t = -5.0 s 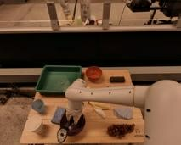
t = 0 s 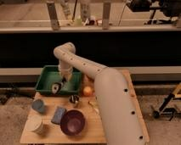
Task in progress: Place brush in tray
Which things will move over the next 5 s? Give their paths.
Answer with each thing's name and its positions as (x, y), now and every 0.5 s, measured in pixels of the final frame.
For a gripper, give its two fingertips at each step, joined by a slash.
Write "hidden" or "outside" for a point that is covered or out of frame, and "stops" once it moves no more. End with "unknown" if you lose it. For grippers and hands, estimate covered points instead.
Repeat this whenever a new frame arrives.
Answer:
black and white dish brush: (60, 84) (60, 83) (59, 83) (59, 82) (59, 82) (58, 81) (58, 80) (58, 79) (59, 79) (59, 79) (62, 78)
robot's right gripper: (66, 79)/(65, 79) (66, 79)/(64, 78) (66, 79)/(64, 78) (66, 78)/(64, 77) (64, 79)/(63, 78) (62, 80)/(62, 79) (61, 80)/(61, 79) (60, 80)/(60, 79) (61, 82)/(60, 78) (63, 86)/(58, 74) (64, 86)/(57, 73)

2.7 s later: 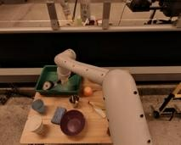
black and white dish brush: (58, 81) (58, 80) (59, 79) (60, 79) (60, 79) (63, 78) stops
robot's right gripper: (62, 80)/(61, 79) (61, 79)/(60, 79) (61, 80)/(60, 79) (62, 84)/(59, 77) (64, 86)/(58, 73) (63, 84)/(56, 72) stops

